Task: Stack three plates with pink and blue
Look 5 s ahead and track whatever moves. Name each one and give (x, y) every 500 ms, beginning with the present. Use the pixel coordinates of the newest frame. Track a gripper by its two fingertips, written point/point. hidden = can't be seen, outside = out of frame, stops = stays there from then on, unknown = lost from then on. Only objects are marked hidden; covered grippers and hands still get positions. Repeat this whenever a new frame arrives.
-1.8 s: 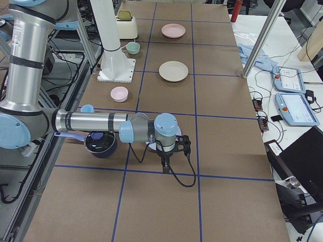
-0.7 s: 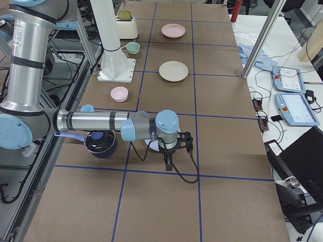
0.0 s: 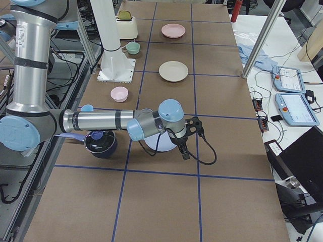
pink plate: (173, 31) (173, 31) (173, 31) (173, 31) (173, 32) (174, 31) (175, 30) (177, 29) (177, 41) (174, 58) (173, 68)
robot's left gripper: outside (196, 3)/(190, 6) (186, 16)/(182, 19) (180, 23)/(177, 26) (177, 28)/(176, 30) (177, 29)/(177, 29) (177, 26)/(177, 26) (182, 24)/(182, 24) (180, 38)/(180, 38) (174, 56)/(174, 56) (173, 62)/(173, 62)

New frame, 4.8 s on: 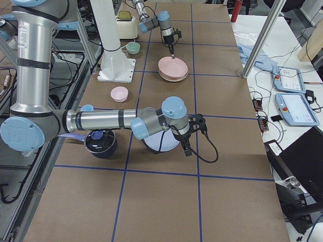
blue plate: (163, 135) (163, 135) (163, 135) (163, 135) (162, 135) (162, 134) (161, 133) (163, 128) (171, 104) (180, 80) (184, 65)
robot's left gripper: (174, 61)/(174, 61) (174, 60)/(173, 62) (177, 45)/(175, 49) (184, 27)/(179, 32) (186, 22)/(181, 27) stops
robot's right gripper: (184, 137)/(189, 153) (184, 137)/(189, 153) (183, 134)/(187, 149) (174, 136)/(175, 151) (166, 138)/(165, 151) (162, 141)/(161, 153) (160, 148)/(159, 156) (162, 147)/(162, 148) (171, 123)/(172, 124) (186, 88)/(186, 89) (181, 74)/(181, 74)

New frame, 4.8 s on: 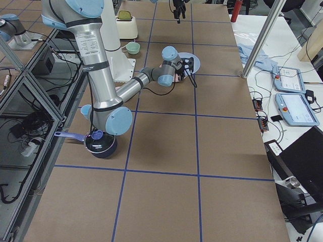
blue plate: (185, 64) (181, 66) (176, 69) stops
robot's left gripper: (184, 21)/(180, 26) (184, 21)/(180, 26) (184, 21)/(180, 26) (184, 21)/(180, 26) (184, 21)/(180, 26) (185, 21)/(180, 25) (189, 13)/(184, 18) outside/(189, 5) outside outside outside
robot's right gripper: (184, 76)/(184, 77) (176, 72)/(176, 73) (174, 76)/(174, 76) (173, 77)/(173, 78) (173, 74)/(172, 80) (180, 69)/(179, 78) (194, 80)/(196, 91) (196, 113)/(202, 126) (183, 144)/(188, 160) (175, 153)/(177, 170) (176, 152)/(177, 170)

